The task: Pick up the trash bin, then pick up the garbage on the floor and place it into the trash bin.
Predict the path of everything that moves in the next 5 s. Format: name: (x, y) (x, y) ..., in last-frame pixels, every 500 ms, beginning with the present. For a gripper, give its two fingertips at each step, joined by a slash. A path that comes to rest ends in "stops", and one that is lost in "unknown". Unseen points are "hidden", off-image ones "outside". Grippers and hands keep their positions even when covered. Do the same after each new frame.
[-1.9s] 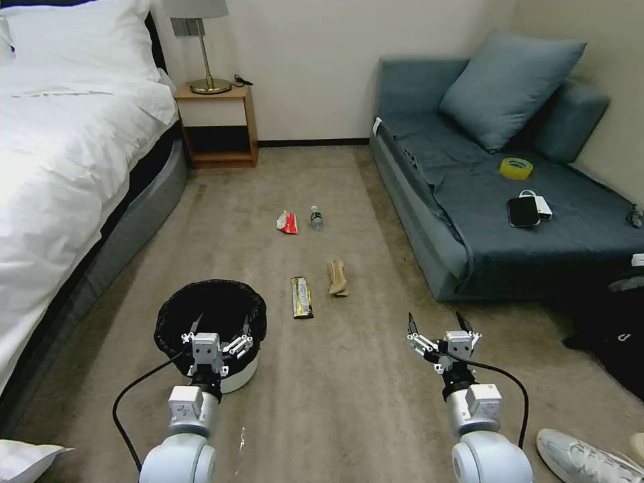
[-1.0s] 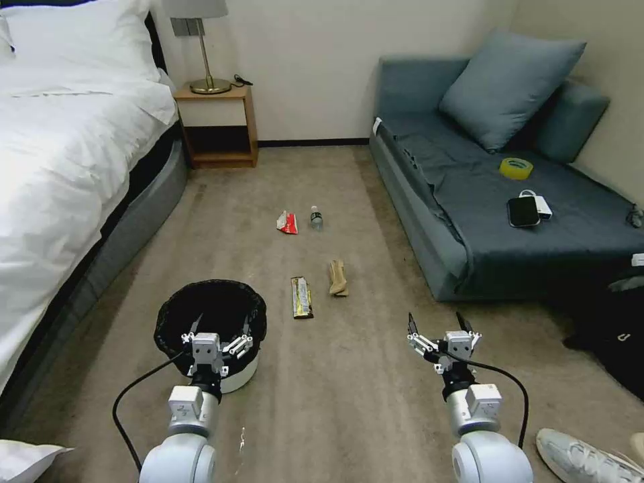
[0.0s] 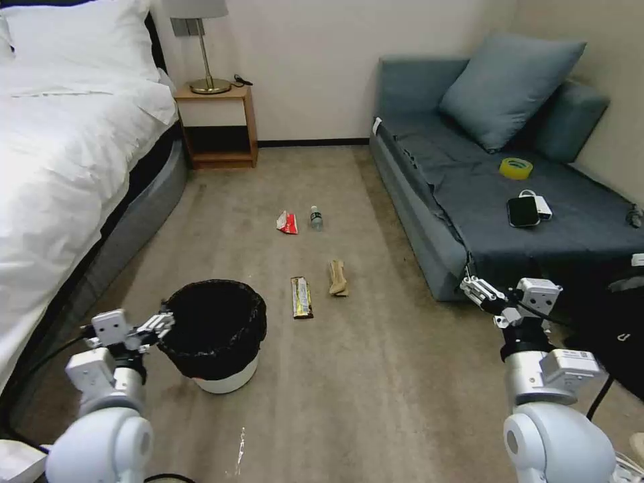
white trash bin with black liner: (210, 335) (210, 335) (210, 335) (210, 335) (208, 334) (198, 328) (190, 325) (186, 332) (185, 329) (182, 328) (178, 327)
crumpled brown paper bag: (338, 278) (338, 278) (338, 278) (338, 278) (338, 278) (338, 278) (338, 278) (338, 279) (340, 304) (342, 346) (343, 359)
yellow and silver snack wrapper: (301, 298) (301, 298) (301, 298) (301, 298) (301, 298) (301, 298) (301, 298) (301, 299) (300, 326) (297, 373) (296, 387)
small plastic water bottle: (316, 218) (316, 218) (316, 218) (316, 218) (316, 218) (316, 218) (316, 219) (316, 219) (316, 234) (316, 260) (316, 266)
red and white wrapper: (288, 222) (288, 222) (288, 222) (288, 222) (288, 222) (288, 222) (288, 223) (288, 223) (286, 239) (283, 266) (281, 273)
robot's left gripper: (112, 318)/(167, 304) (115, 335)/(162, 316) (144, 338)/(184, 320) (152, 347)/(187, 328) (166, 340)/(180, 332) (172, 337)/(174, 336) (134, 323)/(136, 322) (128, 331)/(130, 331) (127, 329)/(128, 329) stops
robot's right gripper: (532, 262)/(471, 257) (530, 261)/(469, 257) (532, 260)/(472, 256) (530, 261)/(471, 256) (531, 260)/(472, 255) (533, 255)/(474, 249) (533, 242)/(474, 237) (521, 240)/(464, 238) (521, 241)/(463, 240) (522, 241)/(464, 240) (516, 242)/(458, 243)

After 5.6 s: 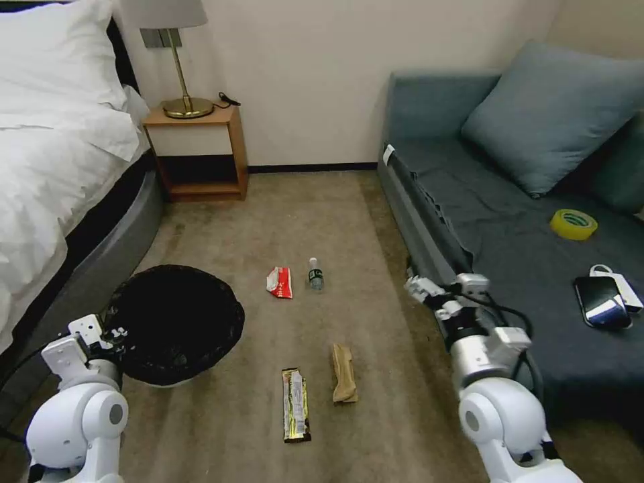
white trash bin with black liner: (174, 325) (175, 325) (174, 325) (171, 328) (169, 330) (172, 331) (178, 332) (182, 334) (185, 334) (180, 332) (172, 329)
crumpled brown paper bag: (344, 373) (344, 373) (344, 373) (344, 373) (346, 372) (337, 357) (287, 291) (238, 266) hidden (194, 339) (189, 337)
robot's left gripper: (115, 327)/(117, 326) (120, 321)/(121, 320) (114, 329)/(115, 328) (112, 330)/(113, 329) (110, 332)/(112, 331) (113, 332)/(115, 331) (118, 332)/(120, 332) (124, 336)/(126, 335) (128, 335)/(129, 334) (123, 334)/(125, 334) (112, 331)/(113, 330)
robot's right gripper: (454, 265)/(409, 262) (382, 335)/(346, 332) (367, 367)/(334, 370) (367, 369)/(336, 374) (357, 373)/(343, 375) (350, 372)/(350, 372) (334, 313)/(334, 313) (204, 297)/(203, 297) (178, 334)/(167, 338) (230, 280)/(194, 291) (338, 309)/(304, 323)

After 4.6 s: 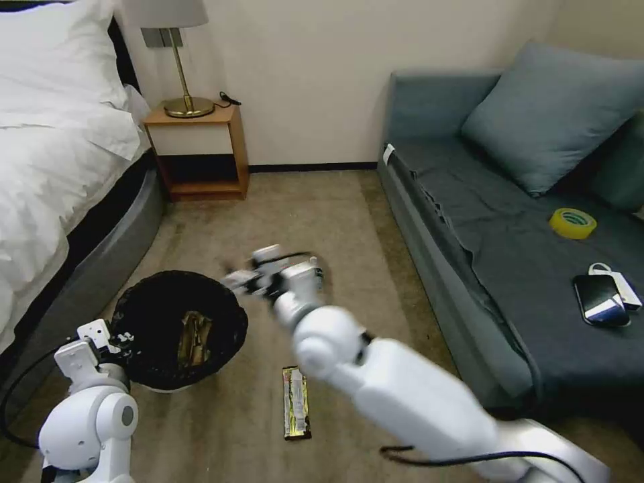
yellow and silver snack wrapper: (296, 405) (296, 405) (296, 405) (296, 405) (296, 405) (296, 405) (294, 401) (296, 397) (291, 398) (302, 352) (260, 290)
robot's right gripper: (267, 254)/(228, 266) (333, 330)/(300, 343) (317, 385)/(288, 407) (313, 390)/(284, 412) (315, 392)/(286, 413) (312, 395)/(283, 417) (308, 401)/(290, 415) (304, 403)/(295, 410) (298, 407)/(298, 407) (323, 372)/(323, 372) (276, 279)/(276, 279)

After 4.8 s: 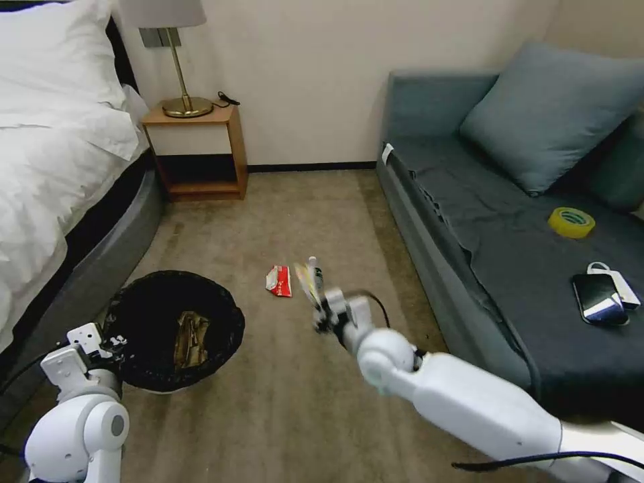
yellow and silver snack wrapper: (314, 297) (178, 279) (180, 316) (180, 334) (177, 339) (174, 340) (174, 340) (172, 338) (169, 338) (168, 339) (167, 344)
small plastic water bottle: (315, 275) (315, 275) (315, 275) (315, 275) (315, 275) (315, 275) (315, 280) (316, 297) (316, 322) (316, 347) (316, 358)
red and white wrapper: (280, 282) (280, 282) (280, 282) (280, 282) (280, 282) (280, 282) (279, 287) (277, 304) (274, 330) (270, 356) (269, 368)
robot's left gripper: (113, 335)/(115, 334) (125, 337)/(127, 336) (127, 336)/(128, 336) (126, 336)/(127, 335) (121, 334)/(122, 333) (117, 332)/(119, 331) (118, 332)/(119, 331) (114, 331)/(115, 331) stops
robot's right gripper: (322, 312)/(322, 312) (189, 294)/(189, 294) (184, 333)/(173, 339) (213, 291)/(177, 310) (381, 187)/(335, 205) (466, 253)/(409, 258) (453, 270)/(398, 273) (446, 269)/(392, 272) (441, 270)/(388, 273) (435, 268)/(383, 273) (411, 254)/(362, 263)

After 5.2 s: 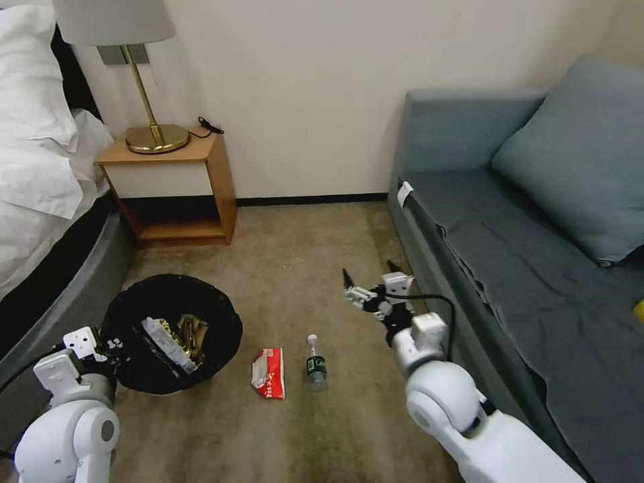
white trash bin with black liner: (171, 334) (167, 332) (159, 332) (150, 335) (150, 335) (150, 335) (157, 335) (163, 334) (168, 333) stops
crumpled brown paper bag: (190, 340) (187, 338) (180, 337) (171, 339) (170, 338) (171, 338) (177, 339) (183, 339) hidden hidden (187, 332)
yellow and silver snack wrapper: (166, 346) (163, 344) (155, 344) (145, 348) (145, 347) (145, 347) (152, 347) (158, 347) (162, 348) (157, 350) (151, 348)
small plastic water bottle: (316, 363) (316, 363) (316, 363) (316, 363) (316, 363) (316, 362) (274, 327) (231, 292) (179, 305) (171, 336) (180, 345)
robot's left gripper: (112, 336)/(113, 336) (108, 336)/(109, 335) (98, 337)/(99, 337) (85, 342)/(87, 341) (84, 342)/(86, 341) (85, 341)/(87, 341) (90, 342)/(92, 341) (103, 341)/(104, 341) (110, 340)/(112, 339) stops
robot's right gripper: (390, 264)/(346, 272) (336, 325)/(301, 336) (328, 345)/(297, 359) (335, 350)/(306, 364) (335, 350)/(307, 365) (331, 352)/(311, 364) (324, 354)/(317, 358) (262, 275)/(253, 277) (174, 323)/(163, 327) (187, 321)/(155, 337) (225, 262)/(178, 282)

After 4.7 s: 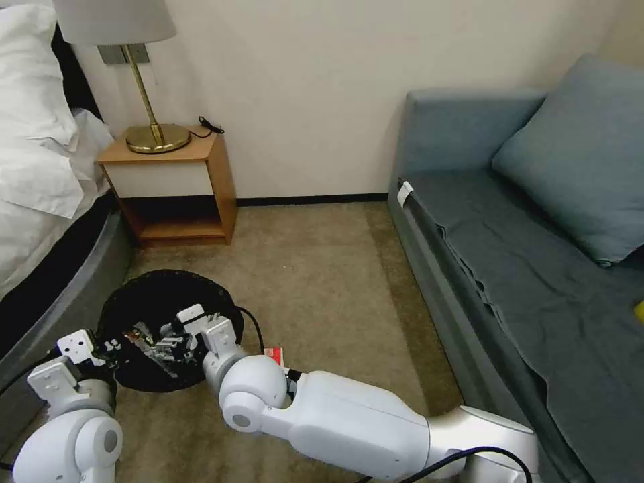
red and white wrapper: (269, 373) (269, 373) (269, 373) (269, 373) (269, 373) (269, 373) (265, 372) (240, 330) (211, 279) (193, 263) (192, 300)
robot's right gripper: (198, 314)/(156, 335) (272, 221)/(229, 236) (306, 303)/(274, 314) (286, 363)/(254, 381) (278, 363)/(248, 382) (274, 368)/(259, 377) (267, 372)/(266, 372) (285, 345)/(285, 345) (277, 228)/(277, 228) (185, 289)/(184, 289) (185, 317)/(179, 320)

